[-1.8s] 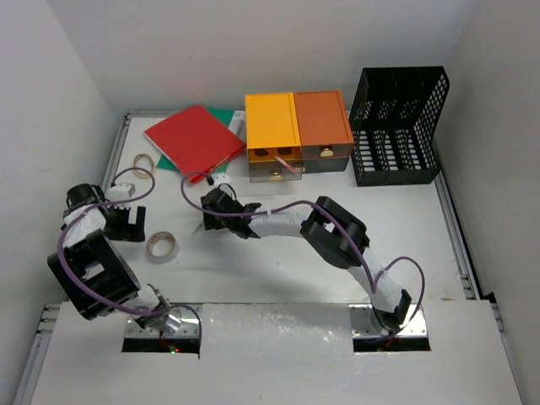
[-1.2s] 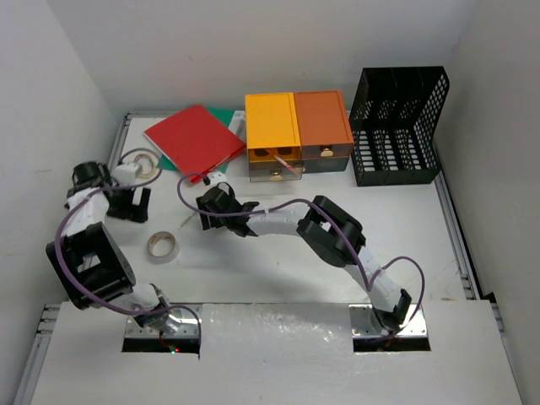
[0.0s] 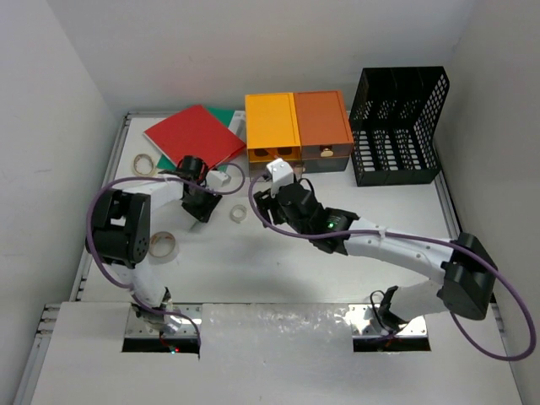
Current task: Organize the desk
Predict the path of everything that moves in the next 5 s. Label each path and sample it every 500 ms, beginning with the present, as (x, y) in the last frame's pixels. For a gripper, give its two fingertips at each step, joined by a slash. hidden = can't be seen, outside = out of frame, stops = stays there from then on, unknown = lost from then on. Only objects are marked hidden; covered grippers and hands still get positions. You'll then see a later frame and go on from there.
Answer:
white and green pen: (200, 217) (206, 211) (223, 185) (239, 159) (245, 148) (256, 148) (273, 149) hidden hidden hidden hidden
left gripper: (203, 222)/(208, 220) (207, 213)/(211, 211) (223, 189)/(226, 187) (239, 166)/(241, 163) (246, 157)/(247, 154) (241, 163)/(237, 147) (230, 172)/(218, 136) (189, 178)/(184, 140) (189, 179)/(184, 141) (188, 181)/(184, 143) (186, 183)/(184, 145)
right gripper: (266, 226)/(256, 195) (268, 221)/(259, 190) (261, 211)/(249, 187) (254, 201)/(239, 185) (252, 192)/(238, 179) (265, 184)/(256, 173) (282, 175)/(278, 167) (272, 165)/(266, 160) (260, 179)/(251, 170) (259, 175)/(250, 164) (259, 167)/(250, 156)

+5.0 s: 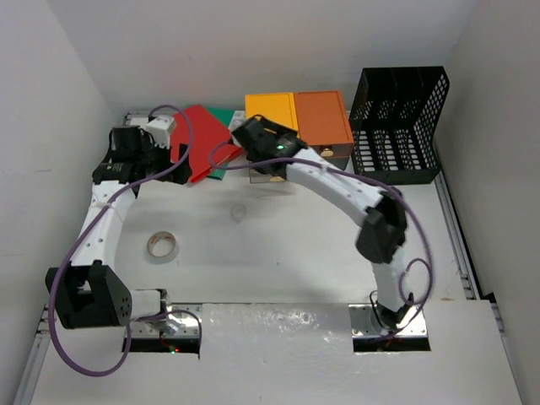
small clear drawer: (275, 166) (275, 165) (275, 165) (274, 154) stops
wide clear drawer: (299, 166) (299, 166) (299, 166) (299, 166) (299, 166) (299, 166) (299, 166) (299, 166) (300, 167) (303, 173) (304, 179)
left gripper: (186, 183)/(185, 144) (183, 192)/(185, 154) (180, 202)/(186, 165) (183, 205)/(188, 169) (183, 205)/(188, 169) (183, 205)/(188, 169) (183, 205)/(188, 169) (182, 206)/(187, 169) (182, 206)/(187, 169) (180, 206)/(187, 169) (196, 193)/(205, 158)
right gripper: (257, 170)/(249, 158) (273, 177)/(265, 169) (286, 194)/(281, 187) (289, 172)/(283, 166) (293, 179)/(288, 176) (295, 179)/(289, 176) (296, 178)/(288, 175) (294, 178)/(287, 176) (296, 181)/(290, 179) (301, 187)/(294, 186) (303, 198)/(296, 198)

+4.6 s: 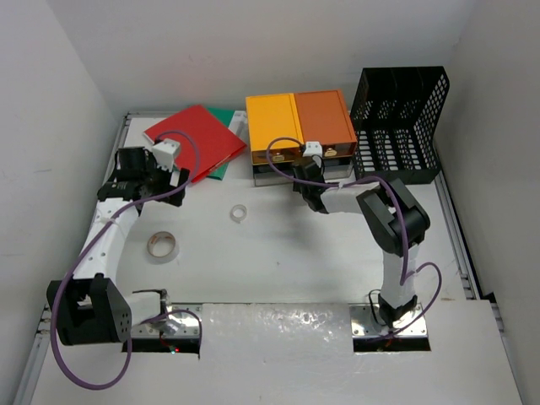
wide clear drawer: (303, 173) (305, 181) (306, 191) (307, 196) stops
wide tape roll: (162, 246) (162, 246) (162, 246) (162, 246) (162, 246) (164, 248) (193, 199) (257, 182) (295, 190) (296, 197) (296, 197)
left gripper: (180, 206)/(186, 169) (202, 188)/(213, 154) (194, 184)/(201, 149) (168, 189)/(167, 152) (162, 216)/(166, 181) (158, 243)/(163, 231) (182, 200)/(187, 196) (246, 181)/(251, 180) (287, 191)/(292, 191) (288, 197)/(295, 195) (243, 136)/(258, 108)
right gripper: (301, 188)/(294, 187) (304, 201)/(296, 202) (307, 214)/(299, 215) (298, 232)/(295, 211) (294, 239)/(292, 206) (295, 243)/(291, 210) (307, 239)/(306, 207) (325, 236)/(326, 204) (334, 236)/(335, 204) (332, 236)/(333, 203) (312, 228)/(313, 193)

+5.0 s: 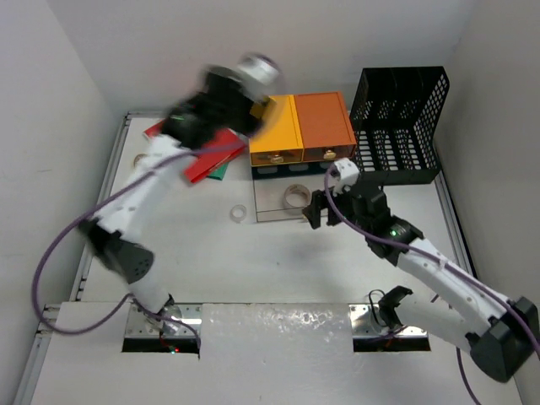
thin beige tape roll: (143, 165) (143, 165) (144, 165) (145, 165) (145, 167) (150, 170) hidden (267, 201) (269, 195) (273, 195) (276, 202)
left gripper: (249, 135)/(263, 105) (131, 157)/(159, 153) (134, 165)/(158, 159) (140, 168)/(161, 161) (148, 169)/(164, 165) (155, 174)/(161, 172) (192, 168)/(199, 165) (243, 199)/(249, 197) (268, 205)/(273, 205) (275, 203)/(280, 204) (278, 206)/(291, 201)
right gripper: (314, 228)/(316, 192) (283, 230)/(268, 214) (286, 234)/(271, 218) (287, 237)/(273, 221) (287, 239)/(273, 223) (288, 239)/(273, 223) (299, 229)/(283, 214) (319, 224)/(303, 208) (327, 225)/(311, 208) stops

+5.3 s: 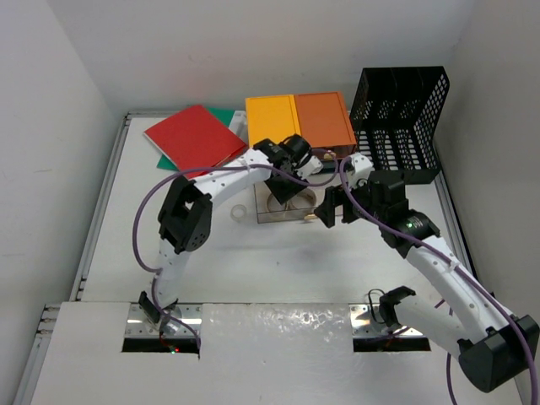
small clear tape roll: (238, 213) (238, 213) (238, 213) (238, 213) hidden hidden hidden hidden (336, 193) (334, 197) (334, 198)
left gripper: (279, 203)/(302, 192) (203, 170)/(211, 137) (130, 204)/(118, 169) (139, 206)/(125, 172) (139, 206)/(125, 172) (140, 206)/(126, 172) (141, 206)/(126, 172) stops
right gripper: (329, 227)/(315, 210) (296, 218)/(278, 201) (230, 221)/(201, 203) (235, 228)/(205, 213) (244, 234)/(216, 217) (246, 236)/(226, 224) (249, 214)/(242, 208) (286, 187)/(280, 182) (337, 193)/(330, 194) (337, 197)/(327, 198) (339, 200)/(326, 199)

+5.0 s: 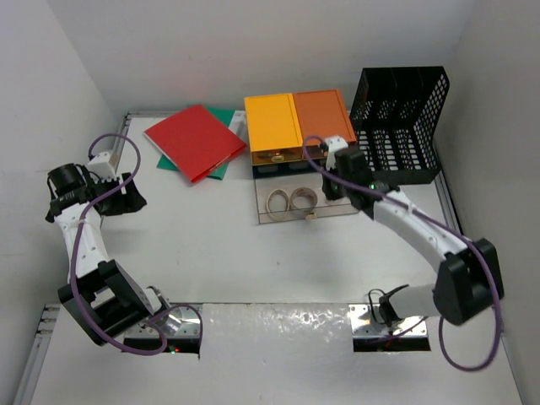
wide clear drawer: (308, 198) (308, 198) (307, 194) (303, 181) (300, 170) (298, 165) stops
wide tape roll: (303, 201) (303, 201) (301, 195) (297, 180) (294, 166) stops
thin beige tape roll: (278, 204) (278, 204) (276, 199) (273, 184) (270, 169) (268, 164) stops
left gripper: (144, 207)/(128, 173) (145, 208)/(129, 174) (145, 208)/(129, 174) (145, 208)/(129, 174) (145, 208)/(129, 174) (147, 206)/(134, 174) (158, 198)/(156, 174) (169, 190)/(179, 175) (184, 184)/(197, 174) (192, 180)/(199, 175) (193, 179)/(199, 175)
right gripper: (339, 198)/(326, 198) (328, 235)/(323, 222) (319, 222)/(317, 212) (313, 205)/(312, 195) (308, 190)/(306, 179) (308, 182)/(305, 172) (307, 183)/(302, 173) (307, 185)/(300, 173) (307, 188)/(300, 175) (309, 188)/(303, 175) (310, 189)/(305, 175)

